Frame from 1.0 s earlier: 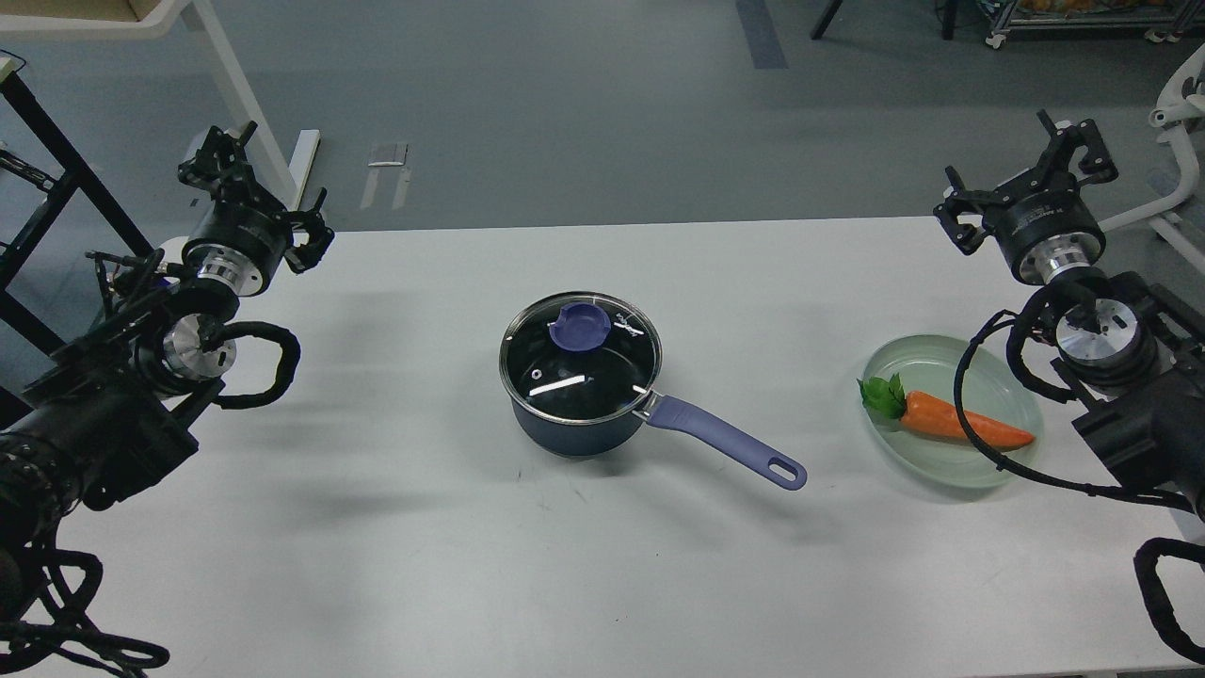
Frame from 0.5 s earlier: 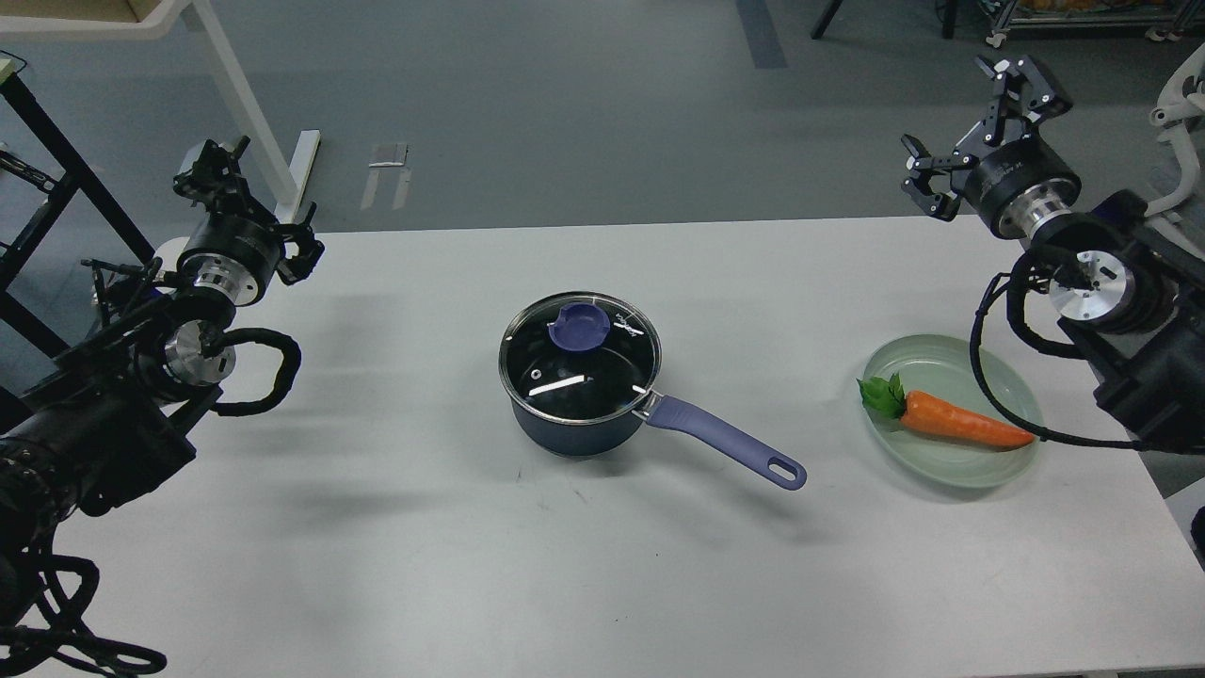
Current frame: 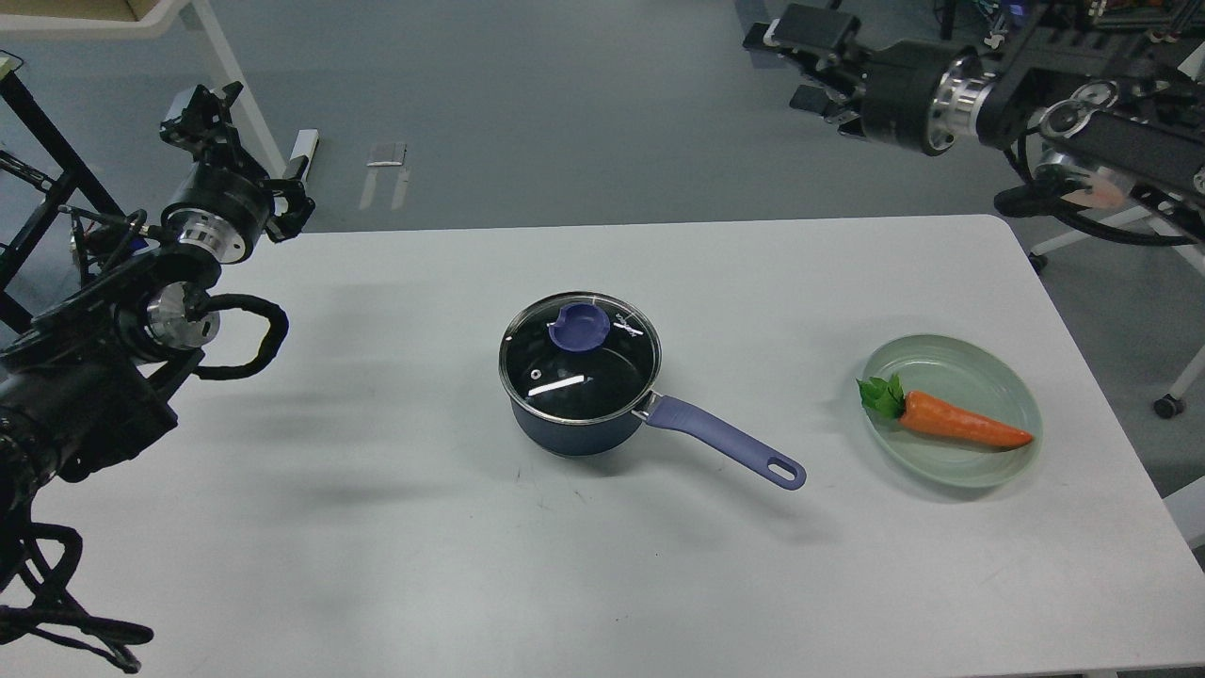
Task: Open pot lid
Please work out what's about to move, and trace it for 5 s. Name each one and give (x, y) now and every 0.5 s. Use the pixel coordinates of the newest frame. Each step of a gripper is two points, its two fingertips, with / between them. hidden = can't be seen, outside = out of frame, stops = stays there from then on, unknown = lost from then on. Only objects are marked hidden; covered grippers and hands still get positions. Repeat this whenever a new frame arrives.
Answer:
glass lid with blue knob: (580, 354) (580, 354) (580, 354) (580, 354) (580, 354) (578, 351) (578, 346) (572, 341) (572, 341) (563, 327) (542, 302)
robot's left gripper: (231, 87)/(294, 153) (214, 69)/(279, 138) (205, 48)/(272, 119) (192, 29)/(261, 102) (237, 20)/(295, 99) (470, 23)/(459, 91) (615, 259)/(563, 218) (615, 319)/(569, 267) (605, 346)/(563, 291) (605, 342)/(580, 306) (588, 318)/(565, 287)
robot's right gripper: (731, 55)/(779, 103) (662, 375)/(714, 346) (695, 445)/(733, 411) (709, 464)/(733, 441) (704, 463)/(719, 447) (704, 453)/(711, 444) (702, 443)/(710, 435) (693, 441)/(701, 433) stops

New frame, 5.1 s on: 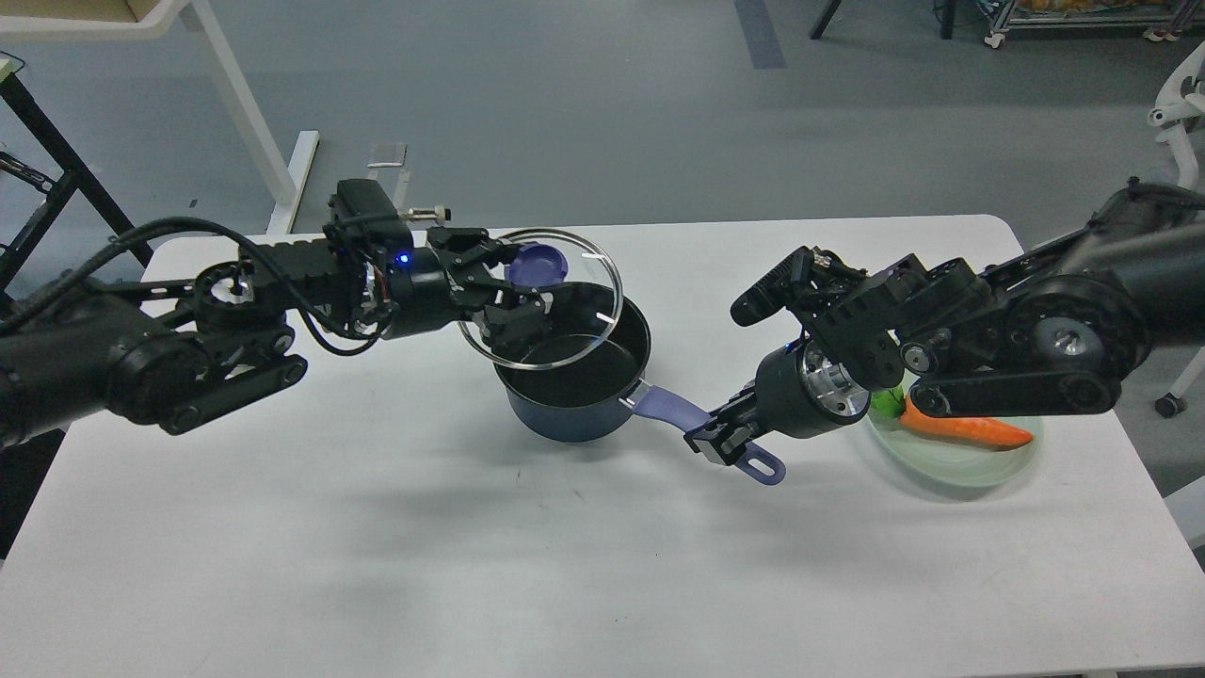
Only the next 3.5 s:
glass lid with blue knob: (539, 298) (415, 319) (305, 379) (265, 407) stops
robot's left gripper: (568, 291)/(544, 260) (315, 316)/(283, 298) (274, 382)/(222, 361) (280, 386)/(219, 362) (237, 269)/(177, 283) (214, 164)/(197, 221) (230, 102)/(272, 171) (271, 100)/(336, 161)
robot's right gripper: (694, 437)/(703, 428) (694, 438)/(703, 429) (697, 438)/(706, 430) (697, 442)/(713, 426) (682, 441)/(730, 398) (665, 168)/(720, 188) (864, 58)/(824, 142) (930, 87)/(846, 136)

